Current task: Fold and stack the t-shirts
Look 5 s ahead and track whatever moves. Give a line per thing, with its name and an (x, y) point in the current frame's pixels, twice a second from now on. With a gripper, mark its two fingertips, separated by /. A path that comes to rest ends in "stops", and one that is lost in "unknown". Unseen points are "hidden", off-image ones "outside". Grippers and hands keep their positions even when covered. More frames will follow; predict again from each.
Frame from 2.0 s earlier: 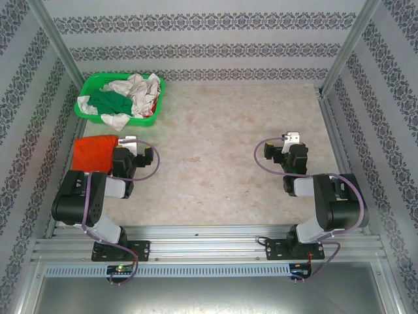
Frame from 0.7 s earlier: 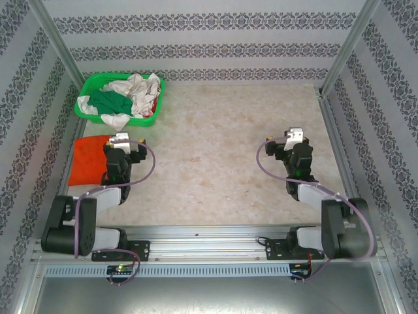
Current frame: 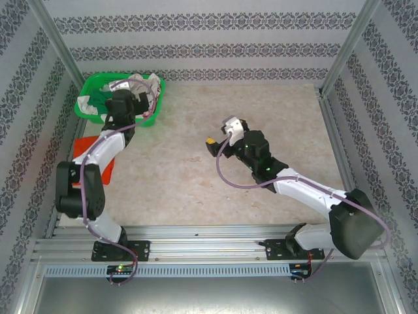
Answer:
white t-shirt with robot print: (136, 93) (136, 93) (138, 91) (140, 89) (152, 78) (188, 91) (207, 141) stops
left gripper: (112, 99)/(144, 94) (134, 88)/(149, 86) (137, 76)/(145, 76) (134, 61)/(138, 61) (145, 40)/(149, 41) (177, 52)/(183, 53) (164, 127)/(181, 132) (150, 140)/(170, 147) (152, 139)/(173, 146) (155, 138)/(175, 145) (161, 130)/(177, 137)
right gripper: (208, 139)/(238, 120) (199, 143)/(228, 123) (199, 143)/(228, 124) (201, 144)/(230, 125) (201, 145)/(230, 127) (200, 148)/(227, 132) (206, 150)/(229, 135) (196, 138)/(209, 127) (196, 134)/(207, 125) (195, 131)/(204, 124) (206, 123)/(213, 118)

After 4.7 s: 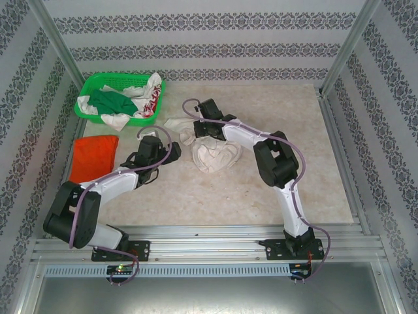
white t-shirt with robot print: (208, 142) (210, 138) (213, 135) (219, 127) (217, 118) (221, 129) (223, 117) (224, 113) (223, 121) (223, 128) (223, 130)
left gripper: (156, 137)/(176, 145) (164, 127)/(178, 132) (171, 116)/(180, 120) (172, 97)/(176, 98) (137, 82)/(141, 84) (152, 86)/(155, 87) (140, 79)/(144, 81) (138, 82)/(143, 84) (152, 99)/(155, 100) (165, 116)/(168, 117) (157, 127)/(169, 132)
right gripper: (195, 130)/(203, 123) (212, 120)/(218, 115) (229, 110)/(233, 107) (250, 97)/(253, 95) (287, 103)/(291, 99) (268, 88)/(272, 86) (294, 74)/(298, 71) (299, 66)/(304, 63) (275, 67)/(280, 64) (251, 68)/(255, 66) (251, 102)/(267, 98)

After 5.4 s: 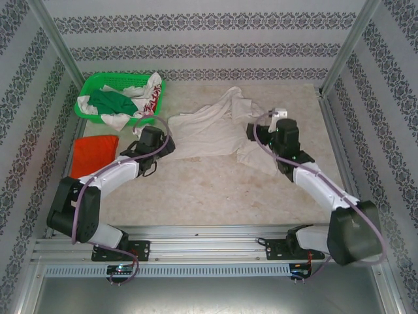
left gripper: (151, 135)/(170, 143) (155, 147)/(167, 158) (157, 144)/(168, 157) (157, 144)/(168, 156) (157, 145)/(168, 157) (156, 146)/(167, 157) (155, 146)/(167, 157) (157, 147)/(169, 158) (160, 151)/(167, 158) (161, 152)/(166, 157) (161, 152)/(165, 156)
right gripper: (251, 126)/(276, 121) (254, 142)/(276, 135) (263, 152)/(279, 142) (261, 147)/(276, 138) (258, 144)/(272, 136) (259, 141)/(269, 133) (260, 139)/(269, 132) (260, 139)/(269, 132) (263, 145)/(271, 138) (264, 148)/(271, 142) (265, 149)/(270, 145)

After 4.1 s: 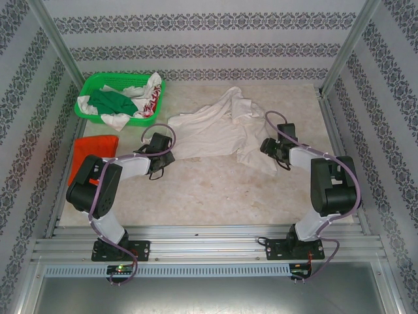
white t-shirt with robot print: (223, 132) (224, 132) (224, 133) (225, 133) (228, 138) (229, 139) (229, 138) (229, 137) (229, 136) (229, 131) (229, 125)
left gripper: (161, 152)/(167, 158) (161, 152)/(165, 157) (161, 152)/(164, 155) (161, 152)/(163, 154) (160, 153)/(162, 155) (159, 154)/(161, 157) (156, 148)/(159, 150) (149, 132)/(152, 134) (142, 116)/(146, 118) (143, 94)/(147, 96) (144, 73)/(148, 75)
right gripper: (264, 147)/(272, 140) (265, 148)/(271, 143) (266, 149)/(270, 145) (266, 150)/(269, 148) (269, 154)/(273, 151) (269, 152)/(274, 148) (275, 147)/(278, 145) (288, 135)/(291, 132) (300, 122)/(304, 120) (299, 94)/(303, 92) (298, 66)/(302, 64)

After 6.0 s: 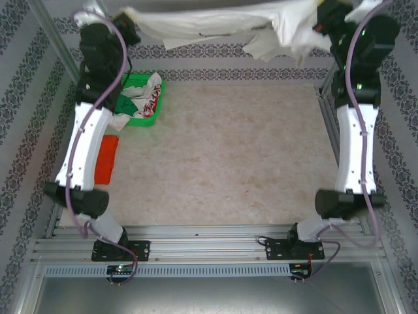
white t-shirt with robot print: (235, 27) (233, 72) (231, 117) (229, 137) (229, 139) (230, 139) (236, 141) stops
left gripper: (126, 10)/(131, 12) (135, 72)/(139, 74) (143, 134)/(147, 136) (145, 147)/(156, 152) (156, 135)/(174, 144) (167, 133)/(185, 143) (176, 134)/(195, 145) (169, 125)/(186, 136) (163, 120)/(180, 131) (160, 135)/(177, 147) (159, 162)/(171, 175)
right gripper: (317, 2)/(322, 0) (302, 71)/(306, 68) (287, 139)/(290, 137) (278, 159)/(288, 153) (265, 141)/(279, 131) (263, 128)/(278, 118) (272, 127)/(287, 117) (273, 129)/(288, 119) (274, 131)/(290, 120) (277, 134)/(293, 124) (278, 140)/(294, 129)

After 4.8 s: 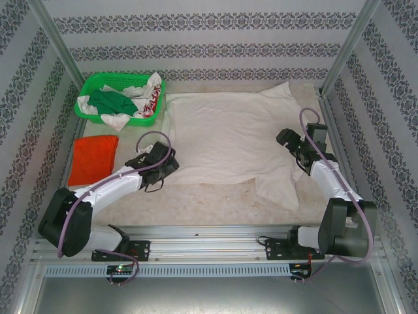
left gripper: (158, 156)/(174, 169) (161, 168)/(168, 180) (160, 169)/(166, 181) (159, 172)/(164, 183) (159, 170)/(164, 182) (158, 168)/(165, 180) (156, 168)/(164, 180) (155, 169)/(162, 178) (157, 172)/(160, 176) stops
right gripper: (280, 137)/(296, 126) (275, 142)/(292, 131) (273, 143)/(290, 132) (274, 145)/(291, 133) (280, 152)/(297, 140) (280, 157)/(296, 145) (281, 165)/(296, 153) (280, 178)/(293, 166) (266, 183)/(279, 172) (260, 181)/(272, 170) (270, 173)/(283, 163)

